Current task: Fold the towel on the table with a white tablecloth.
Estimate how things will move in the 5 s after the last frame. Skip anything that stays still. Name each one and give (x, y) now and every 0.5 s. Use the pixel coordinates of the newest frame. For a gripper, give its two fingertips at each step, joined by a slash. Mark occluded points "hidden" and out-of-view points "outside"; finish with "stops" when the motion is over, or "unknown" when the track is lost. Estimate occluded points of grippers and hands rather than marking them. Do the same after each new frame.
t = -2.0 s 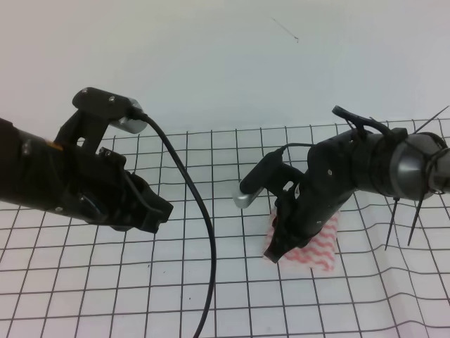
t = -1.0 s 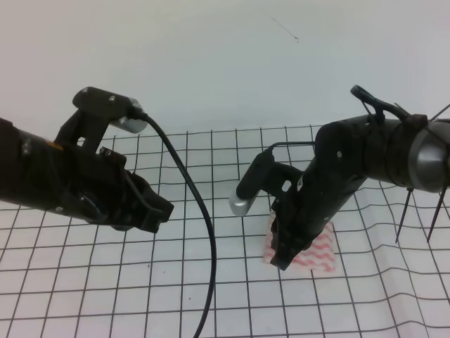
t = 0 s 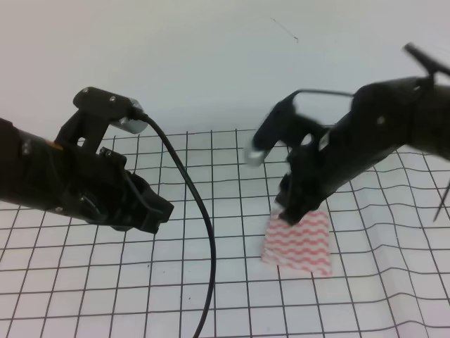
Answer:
robot's left gripper: (169, 213)/(169, 213) (169, 212)/(169, 212) (170, 212)/(170, 212) (170, 212)/(170, 212) (171, 212)/(171, 212) (172, 211)/(172, 211) (172, 211)/(172, 211) (174, 212)/(174, 212) (188, 214)/(188, 214) (233, 228)/(233, 228) (259, 237)/(259, 237)
robot's right gripper: (275, 222)/(284, 209) (298, 207)/(299, 207) (307, 231)/(307, 231) (314, 221)/(314, 221) (322, 233)/(322, 233) (321, 244)/(321, 244) (301, 237)/(301, 237) (280, 249)/(280, 248) (275, 219)/(276, 219) (329, 210)/(329, 210) (343, 235)/(343, 235)

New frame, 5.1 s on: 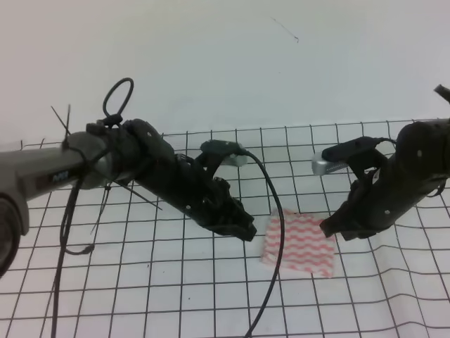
robot's left gripper: (260, 239)/(260, 239) (270, 252)/(270, 252) (281, 270)/(281, 270) (267, 226)/(267, 226) (175, 114)/(175, 114) (103, 198)/(103, 198) (91, 220)/(91, 220) (22, 205)/(22, 205) outside outside outside
robot's right gripper: (344, 236)/(344, 236) (347, 235)/(347, 235) (344, 227)/(345, 227) (354, 174)/(355, 174) outside outside outside outside outside outside outside

